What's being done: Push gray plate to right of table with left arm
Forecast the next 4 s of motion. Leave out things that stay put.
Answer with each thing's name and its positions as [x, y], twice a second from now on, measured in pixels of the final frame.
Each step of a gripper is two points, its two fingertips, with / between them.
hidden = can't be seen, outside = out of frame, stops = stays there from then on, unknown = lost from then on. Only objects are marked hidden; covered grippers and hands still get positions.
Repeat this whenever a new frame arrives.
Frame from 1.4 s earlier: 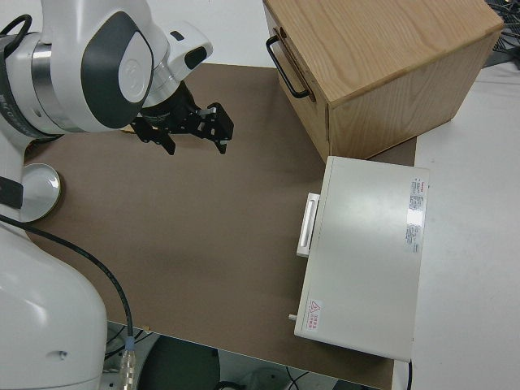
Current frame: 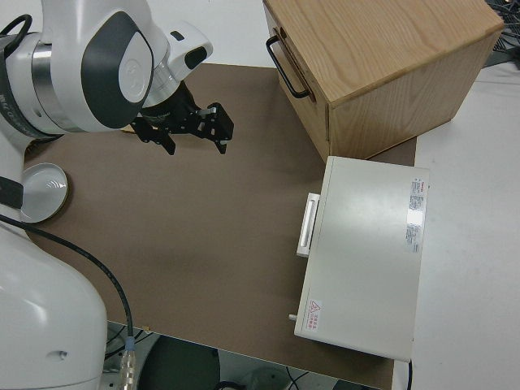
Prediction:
gray plate: [38, 193] [84, 205] [119, 211] [141, 217] [156, 222] [159, 223] [162, 224] stops
left gripper: [15, 193]/[12, 197] [60, 204]/[58, 207] [94, 212]/[92, 216] [114, 219]/[113, 223] [125, 223]/[122, 226] [106, 204]/[93, 208] [87, 186]/[64, 189] [76, 176]/[49, 180] outside

